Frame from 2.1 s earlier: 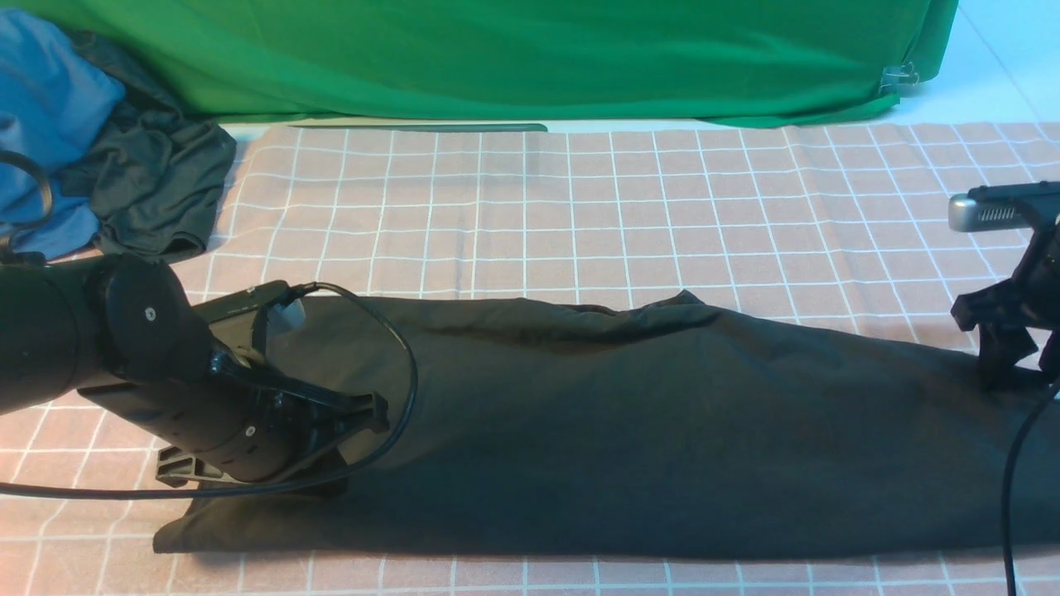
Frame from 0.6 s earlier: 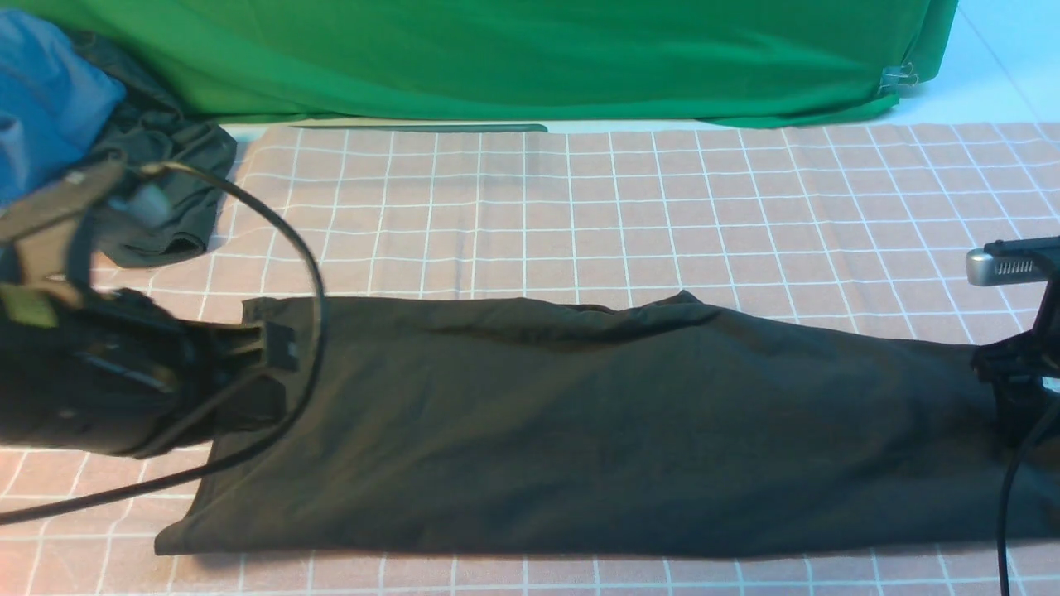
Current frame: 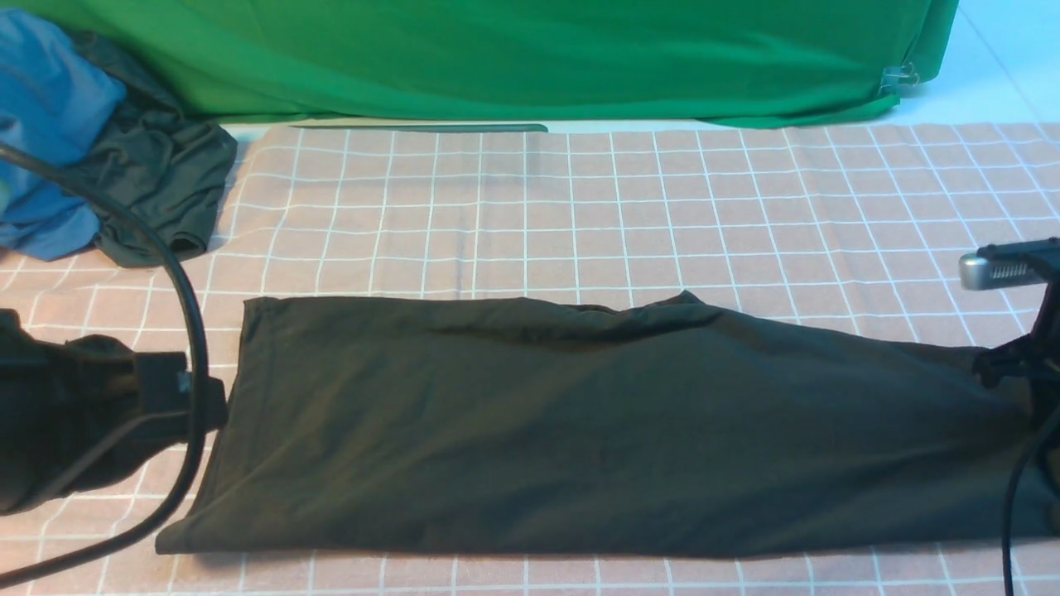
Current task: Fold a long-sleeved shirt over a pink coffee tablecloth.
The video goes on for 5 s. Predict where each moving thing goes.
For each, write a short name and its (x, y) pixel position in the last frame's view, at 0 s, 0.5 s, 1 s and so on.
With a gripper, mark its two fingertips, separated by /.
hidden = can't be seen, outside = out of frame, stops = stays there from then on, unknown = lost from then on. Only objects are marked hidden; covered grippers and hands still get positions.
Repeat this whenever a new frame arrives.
dark long-sleeved shirt: (629, 430) (669, 424) (669, 425) (669, 425) (669, 425) (666, 420) (645, 412) (558, 401) (500, 417) (486, 424) (484, 427)
robot's left gripper: (193, 399)/(195, 399) (191, 401)/(194, 401) (189, 401)/(192, 401) (186, 401)/(188, 400) (186, 400)/(188, 400) (187, 385)/(189, 384) (187, 361)/(189, 360) (187, 334)/(189, 334) (191, 334)/(193, 333) (192, 334)/(195, 333) (218, 381)/(220, 380)
robot's right gripper: (1047, 438)/outside outside outside outside outside outside (950, 244)/(965, 247) (593, 188)/(606, 192) (349, 265)/(364, 268) (269, 335)/(301, 342) (384, 248)/(411, 248)

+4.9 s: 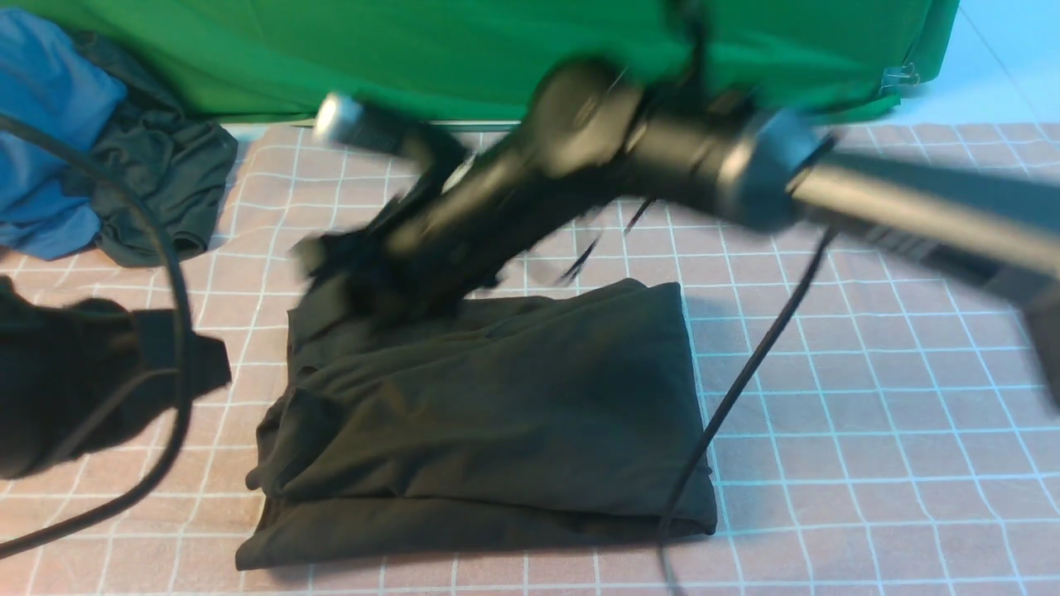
robot's left gripper: (198, 359)/(201, 358) (344, 405)/(346, 404) (342, 481)/(344, 480) (327, 441)/(329, 440) (265, 470)/(267, 470) (364, 377)/(365, 376) (458, 497)/(460, 497) (416, 504)/(418, 503) (375, 528)/(377, 528) (276, 361)/(279, 361) (2, 432)/(3, 432)
robot's right gripper: (292, 298)/(350, 302) (670, 220)/(675, 219) (622, 458)/(626, 456) (585, 392)/(589, 390) (568, 403)/(572, 400) (594, 405)/(598, 403) (650, 492)/(654, 489) (651, 462)/(656, 459) (653, 477)/(658, 475) (834, 117)/(840, 113) outside

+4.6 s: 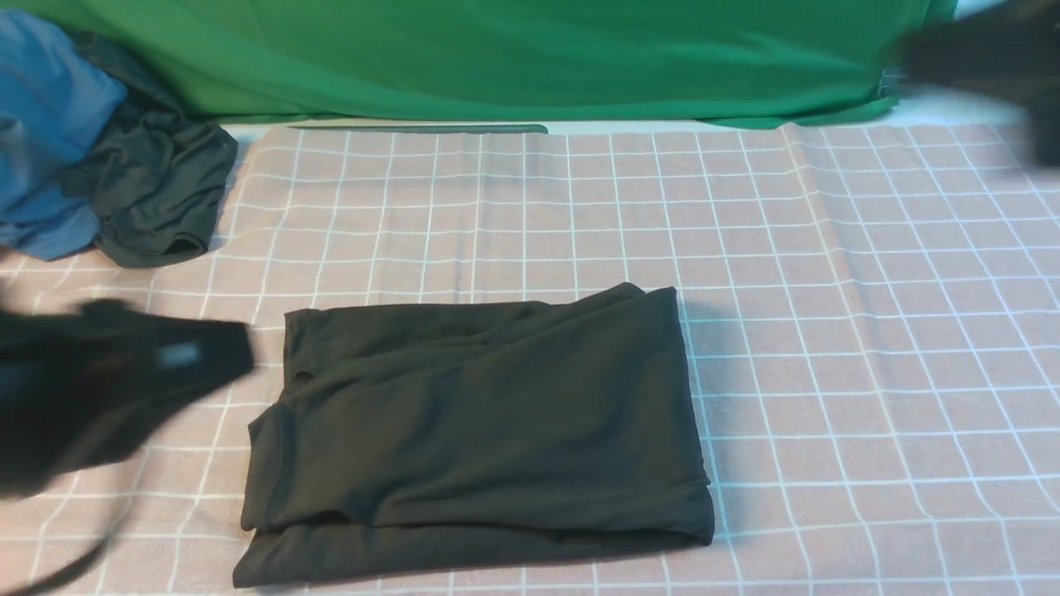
robot's left gripper: (226, 345)/(228, 344) (19, 462)/(21, 463) (45, 423)/(46, 423) (44, 423)/(46, 423) (33, 436)/(36, 436) (43, 511)/(45, 511) stops
robot's right gripper: (958, 7)/(965, 3) outside outside outside outside outside outside outside outside outside outside

